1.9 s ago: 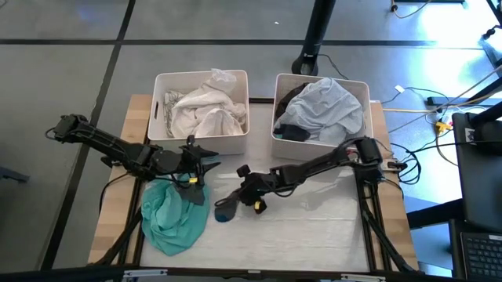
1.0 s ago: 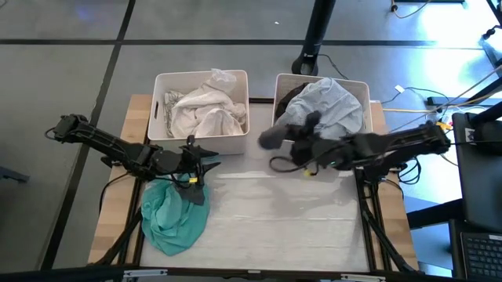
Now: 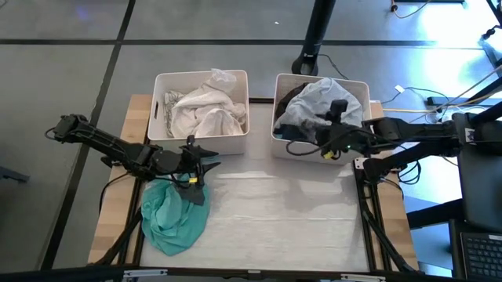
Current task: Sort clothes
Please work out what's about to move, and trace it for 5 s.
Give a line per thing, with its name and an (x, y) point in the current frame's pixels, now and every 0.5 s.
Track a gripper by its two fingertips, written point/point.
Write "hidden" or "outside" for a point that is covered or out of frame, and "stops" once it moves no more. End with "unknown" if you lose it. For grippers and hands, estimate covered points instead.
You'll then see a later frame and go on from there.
grey sock: (191, 190) (191, 190) (191, 190) hidden (191, 190) (197, 188) (227, 182) (261, 155) (285, 110) (292, 104) (291, 119)
robot's left gripper: (219, 155)/(221, 163) (220, 155)/(222, 164) (234, 174)/(233, 183) (218, 191)/(218, 200) (198, 194)/(199, 202) (196, 196)/(196, 197) (221, 192)/(221, 192) (267, 162)/(267, 163) (285, 107)/(286, 107) (292, 102)/(292, 102) (287, 104)/(291, 112)
robot's right gripper: (313, 125)/(315, 115) (296, 177)/(294, 165) (285, 204)/(283, 194) (284, 209)/(280, 200) (282, 206)/(279, 197) (282, 206)/(279, 197) (282, 206)/(279, 197) (283, 206)/(280, 197) stops

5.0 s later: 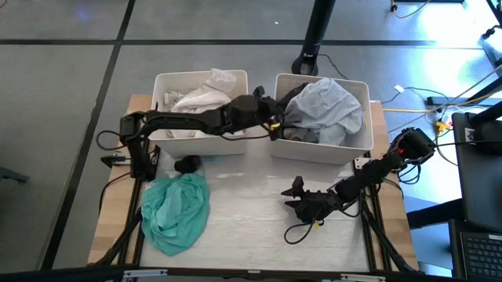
black and purple sock: (187, 164) (187, 164) hidden (187, 164) (187, 164) (189, 163) (201, 163) (244, 165) (279, 141) (295, 119) (302, 120)
robot's left gripper: (287, 104)/(291, 112) (249, 131)/(252, 143) (202, 162)/(209, 171) (183, 162)/(192, 167) (180, 161)/(189, 165) (183, 163)/(185, 164) (199, 165)/(199, 165) (238, 165)/(238, 166) (267, 137)/(267, 138) (285, 114)/(286, 115) (293, 109)/(294, 111)

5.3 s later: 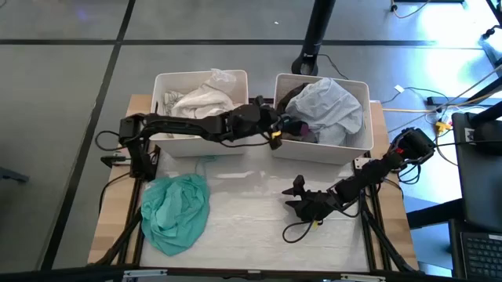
teal garment: (175, 213) (175, 213) (175, 213) (175, 213) (177, 214) (195, 217) (230, 214) (248, 211) (249, 209) (248, 205) (248, 203)
robot's left gripper: (287, 113)/(290, 122) (256, 155)/(257, 168) (212, 195)/(213, 206) (185, 205)/(189, 215) (180, 205)/(182, 212) (208, 220)/(208, 220) (245, 205)/(245, 205) (239, 203)/(239, 203) (242, 201)/(242, 202) (246, 198)/(246, 199) (249, 202)/(249, 204)
robot's right gripper: (286, 203)/(282, 193) (285, 203)/(282, 194) (285, 203)/(282, 194) (285, 203)/(282, 193) (285, 202)/(282, 193) (285, 202)/(282, 193) (283, 203)/(281, 193) (280, 204)/(278, 194) (269, 212)/(266, 202) (259, 202)/(254, 193) (257, 197)/(256, 196)

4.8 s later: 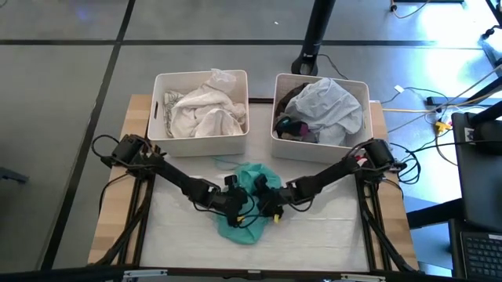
teal garment: (248, 203) (249, 202) (259, 197) (277, 164) (325, 112) (336, 104) (329, 106) (322, 110) (317, 115) stops
robot's left gripper: (248, 202)/(248, 203) (248, 197)/(249, 203) (237, 194)/(238, 203) (234, 193)/(235, 202) (234, 191)/(236, 201) (234, 190)/(236, 200) (235, 186)/(237, 195) stops
robot's right gripper: (258, 199)/(254, 193) (256, 196)/(256, 196) (263, 190)/(263, 189) (287, 152)/(287, 151) (348, 97)/(349, 96) (356, 89)/(357, 88) (345, 94)/(345, 93) (324, 109)/(324, 108) (316, 119)/(316, 118) (316, 118)/(317, 112) (320, 112)/(323, 99)

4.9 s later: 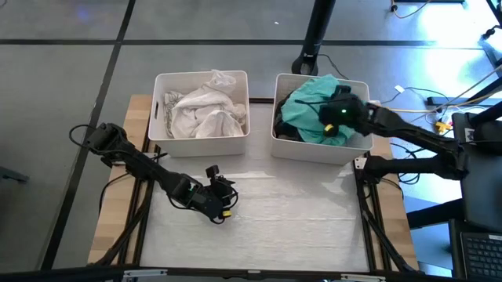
robot's left gripper: (236, 184)/(238, 193) (235, 185)/(237, 194) (235, 185)/(237, 193) (234, 186)/(236, 193) (235, 189)/(234, 191) (219, 181)/(219, 181) (215, 178)/(215, 178) (215, 175)/(215, 176) (204, 171)/(204, 171) (199, 156)/(199, 156) (197, 158)/(197, 158)
robot's right gripper: (321, 111)/(324, 99) (311, 134)/(311, 120) (330, 135)/(332, 121) (313, 159)/(311, 144) (308, 194)/(303, 181) (313, 182)/(311, 171) (315, 187)/(315, 184) (317, 180)/(317, 180) (318, 184)/(318, 183) stops

